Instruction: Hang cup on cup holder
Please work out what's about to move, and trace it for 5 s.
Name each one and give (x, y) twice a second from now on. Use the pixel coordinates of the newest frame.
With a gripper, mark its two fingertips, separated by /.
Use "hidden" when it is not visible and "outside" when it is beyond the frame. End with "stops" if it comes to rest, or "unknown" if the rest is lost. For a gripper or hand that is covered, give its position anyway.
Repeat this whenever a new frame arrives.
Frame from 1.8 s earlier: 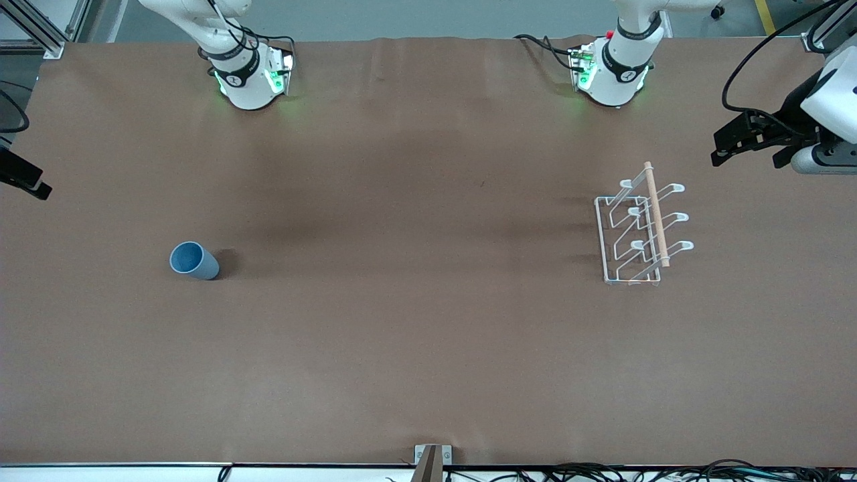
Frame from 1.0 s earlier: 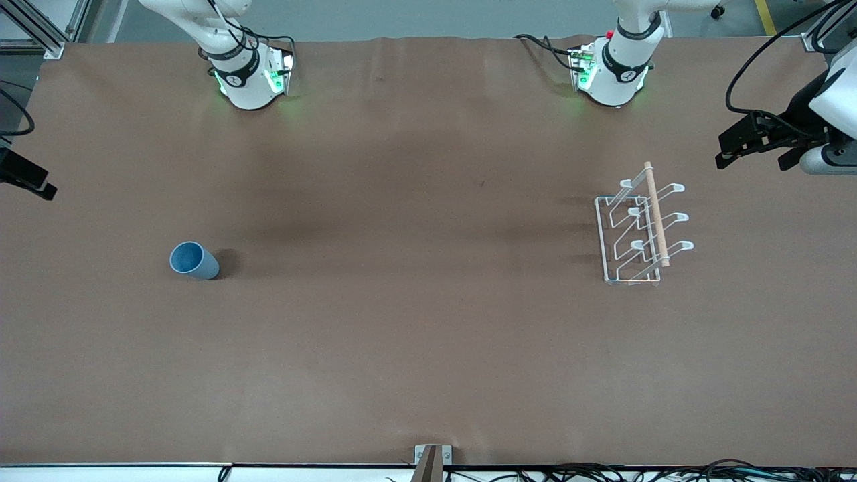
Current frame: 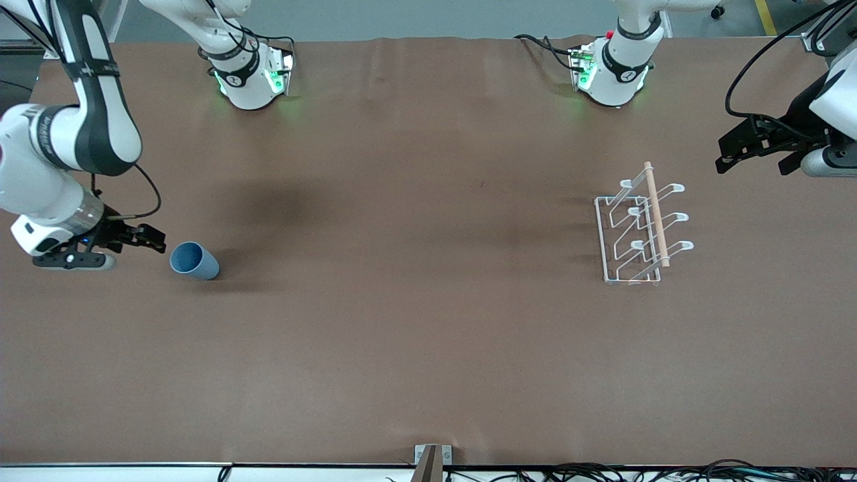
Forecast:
blue cup: (195, 261) (195, 261) (195, 261) (194, 261) (192, 260) (198, 256) (223, 241) (296, 199) (358, 167) (405, 148) (437, 133)
robot's left gripper: (720, 169)/(778, 170) (723, 170)/(781, 171) (723, 172)/(781, 172) (722, 173)/(780, 173) (722, 173)/(780, 173) (723, 173)/(780, 173) (721, 177)/(779, 177) (726, 183)/(784, 183) (728, 180)/(788, 186) (706, 166)/(764, 195) (694, 152)/(732, 200)
robot's right gripper: (117, 248)/(158, 249) (141, 260)/(178, 260) (150, 260)/(186, 260) (164, 260)/(182, 260) (172, 262)/(174, 262) (150, 255)/(152, 255) (201, 245)/(203, 245) (277, 202)/(278, 201) (358, 171)/(358, 170) (412, 148)/(413, 147) (419, 143)/(420, 142)

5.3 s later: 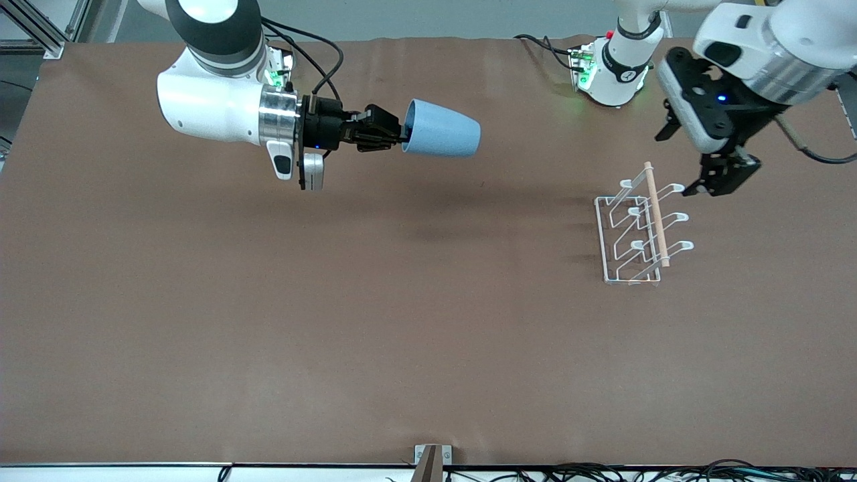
robot's left gripper: (659, 142)/(685, 192) (578, 110)/(587, 159) (509, 91)/(512, 138) (483, 114)/(487, 160) (476, 120)/(482, 166) (464, 127)/(471, 172) (449, 120)/(455, 164) (447, 126)/(453, 167) (439, 126)/(444, 164) (439, 139)/(438, 172) (443, 145)/(441, 177)

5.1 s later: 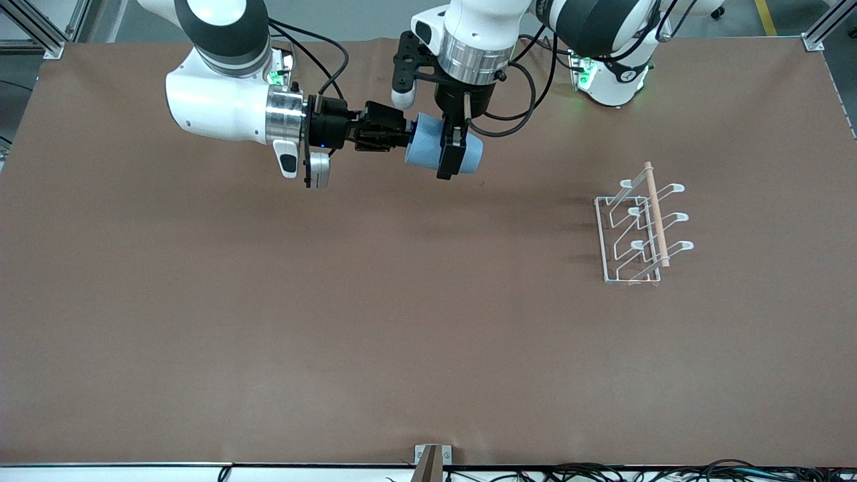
blue cup: (443, 147) (473, 148) (503, 149) (559, 161) (606, 172) (633, 187) (646, 208) (650, 228) (647, 235) (644, 237) (637, 242)
robot's left gripper: (444, 146)/(442, 178) (456, 145)/(455, 178) (502, 144)/(506, 178) (564, 148)/(571, 182) (613, 164)/(618, 196) (646, 176)/(649, 207) (659, 203)/(661, 234) (664, 220)/(665, 250) (662, 226)/(663, 255) stops
robot's right gripper: (419, 144)/(427, 135) (401, 155)/(413, 139) (314, 185)/(335, 172) (130, 203)/(170, 206) outside/(53, 189) outside/(26, 164) stops

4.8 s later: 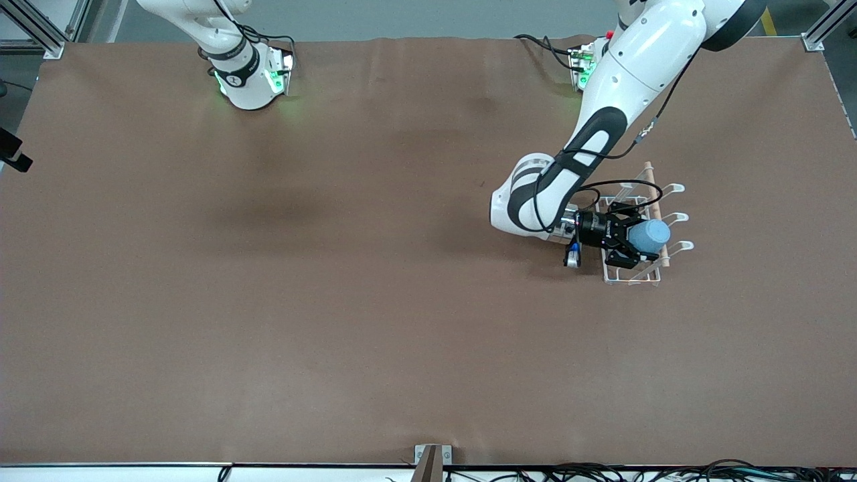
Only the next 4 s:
blue cup: (643, 237) (627, 249) stops
robot's left gripper: (660, 227)/(660, 256) (660, 221)/(662, 256) (659, 220)/(663, 256) (653, 217)/(670, 252) (654, 226)/(681, 259) (655, 234)/(702, 258) (668, 225)/(726, 238) (720, 180)/(785, 188) (723, 156)/(786, 163)

